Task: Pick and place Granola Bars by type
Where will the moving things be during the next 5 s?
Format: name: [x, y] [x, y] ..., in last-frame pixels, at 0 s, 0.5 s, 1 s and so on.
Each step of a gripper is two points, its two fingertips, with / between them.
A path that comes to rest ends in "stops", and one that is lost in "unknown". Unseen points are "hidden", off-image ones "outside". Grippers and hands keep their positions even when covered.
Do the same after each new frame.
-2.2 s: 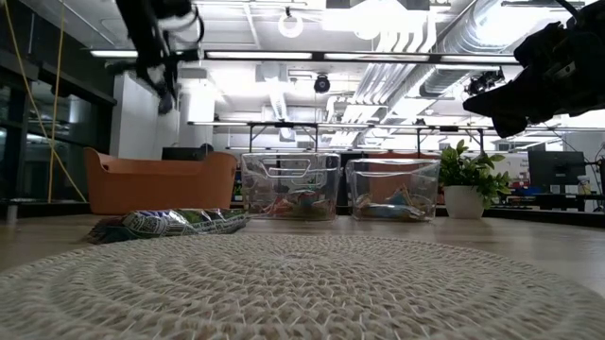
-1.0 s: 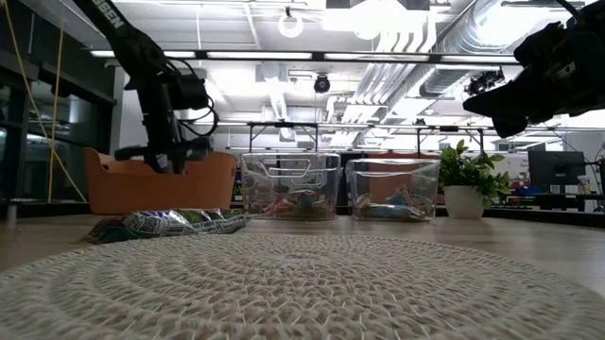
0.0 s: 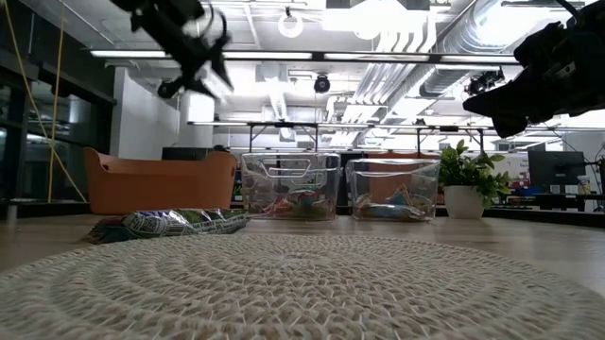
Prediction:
blue and silver granola bar: [168, 225] [168, 225] [168, 225] [168, 225] [168, 225] [168, 225] [163, 224] [154, 222] [145, 221] [145, 222] [184, 175]
robot's left gripper: [216, 107]/[229, 97] [234, 10]/outside outside outside outside [180, 97]/[215, 73] [184, 150]/[216, 135] [203, 185]/[232, 175] [189, 207]/[217, 202] [177, 220]/[204, 218] [172, 226]/[188, 225]

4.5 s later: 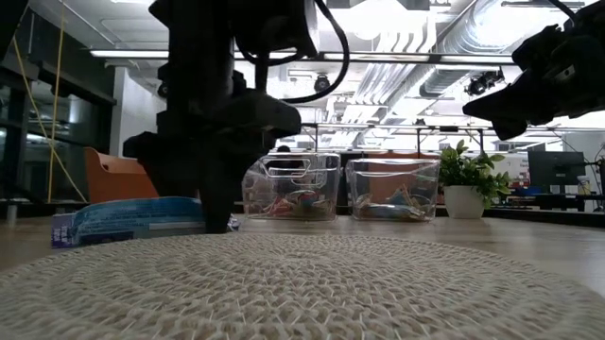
blue and silver granola bar: [145, 222] [184, 175] [222, 128] [246, 100] hidden [215, 6] [199, 49] [183, 116] hidden hidden hidden
robot's left gripper: [177, 220]/[204, 218] [172, 226]/[188, 225] [195, 183]/[200, 182] [333, 24]/[338, 18] outside outside [200, 53]/[204, 54] [197, 123]/[200, 123] [183, 166]/[187, 166] [174, 177]/[181, 176] [193, 165]/[208, 158]

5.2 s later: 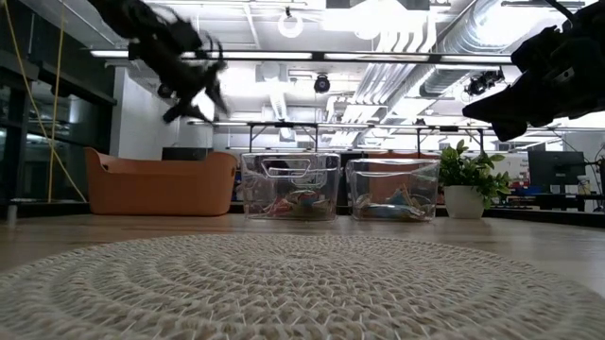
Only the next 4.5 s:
robot's left gripper: [213, 133]/[225, 123] [249, 31]/[252, 10] outside outside outside [150, 22]/[150, 22] [151, 68]/[151, 68] [143, 106]/[143, 106] stops

